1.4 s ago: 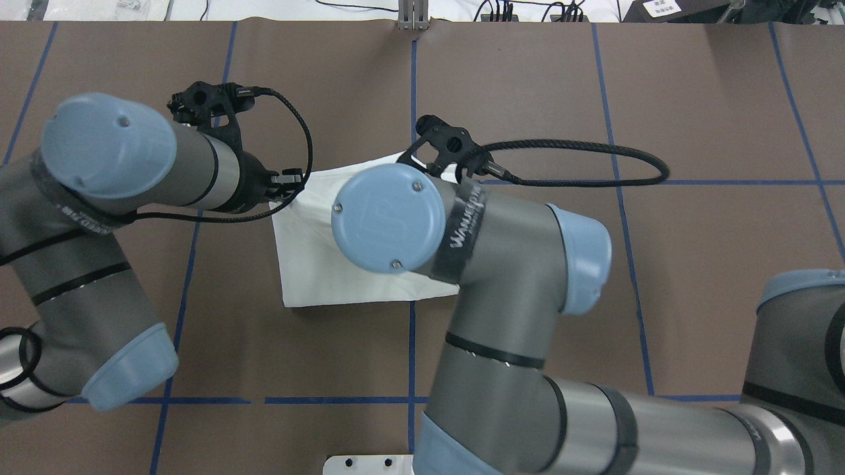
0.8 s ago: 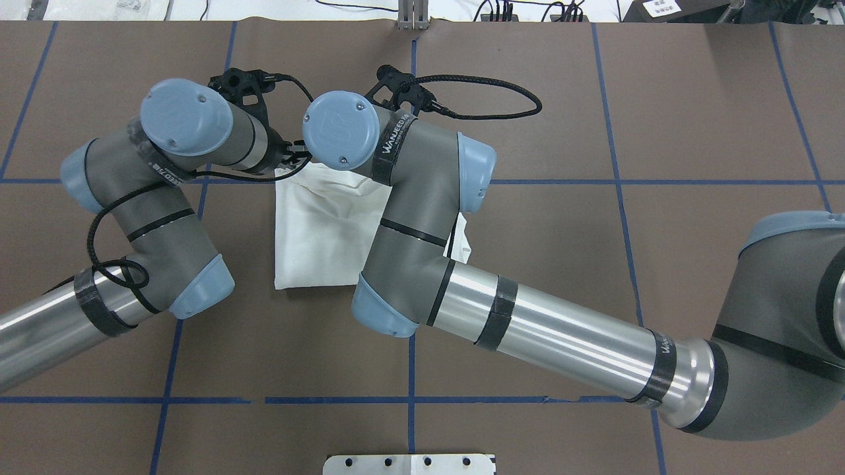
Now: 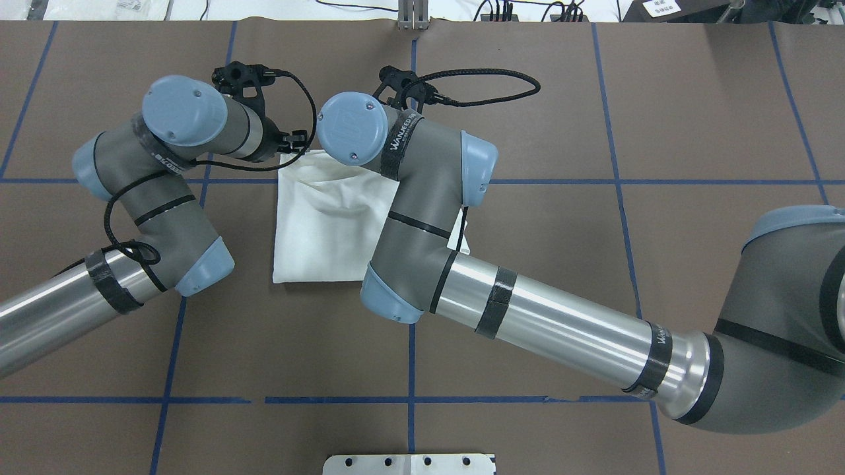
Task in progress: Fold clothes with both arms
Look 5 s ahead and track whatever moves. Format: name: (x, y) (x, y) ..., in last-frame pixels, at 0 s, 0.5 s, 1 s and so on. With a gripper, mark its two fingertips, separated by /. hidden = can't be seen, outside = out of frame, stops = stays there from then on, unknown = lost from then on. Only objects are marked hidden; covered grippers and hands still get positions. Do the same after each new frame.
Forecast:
robot's left gripper: (276, 150)/(300, 149) (229, 125)/(275, 130) (223, 123)/(269, 128) (223, 125)/(268, 129) (261, 156)/(306, 157) (295, 170)/(339, 170) (280, 136)/(323, 131) (267, 118)/(311, 113) (234, 104)/(282, 106) (90, 86)/(145, 105) outside
robot's right gripper: (396, 148)/(410, 155) (370, 169)/(413, 187) (396, 172)/(439, 185) (459, 126)/(500, 134) (467, 98)/(511, 103) (465, 97)/(510, 102) (468, 100)/(513, 106) (471, 107)/(517, 112) (483, 114)/(531, 116) (596, 106)/(652, 100) (782, 133)/(837, 116)

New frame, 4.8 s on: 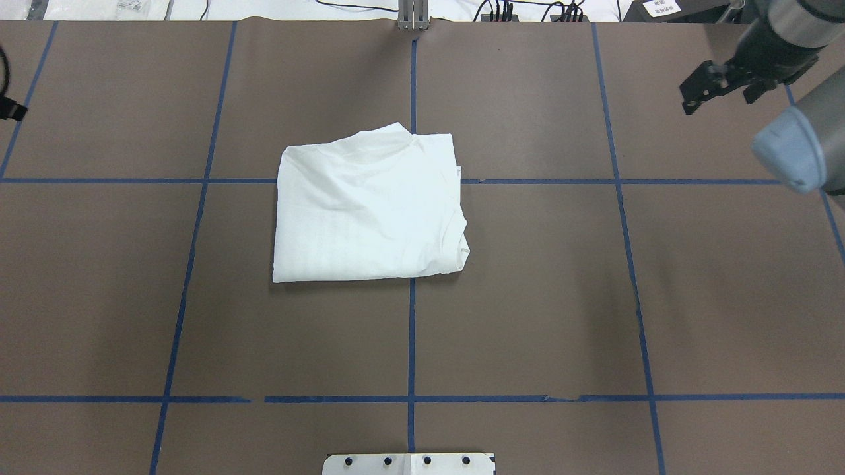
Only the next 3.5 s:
robot's left gripper: outside/(17, 116) outside outside outside outside outside outside outside
robot's right gripper: (693, 112)/(749, 101) outside outside outside stops

